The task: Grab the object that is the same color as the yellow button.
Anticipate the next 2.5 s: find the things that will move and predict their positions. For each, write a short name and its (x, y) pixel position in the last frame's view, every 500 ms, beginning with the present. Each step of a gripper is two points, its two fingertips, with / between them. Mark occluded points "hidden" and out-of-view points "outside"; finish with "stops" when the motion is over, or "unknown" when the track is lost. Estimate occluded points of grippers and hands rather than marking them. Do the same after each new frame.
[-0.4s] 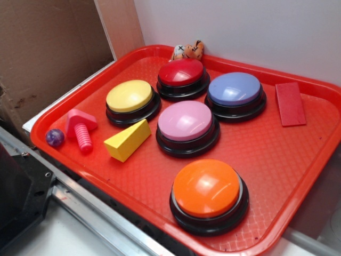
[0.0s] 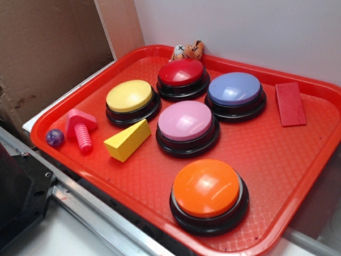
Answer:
yellow wedge block: (127, 140) (127, 140) (127, 140) (121, 125) (115, 110) (110, 98)
robot's right gripper: outside (40, 54)/(71, 65) (90, 117)/(120, 133) (113, 142)/(141, 160) (118, 147)/(138, 160) (107, 91)/(127, 101)

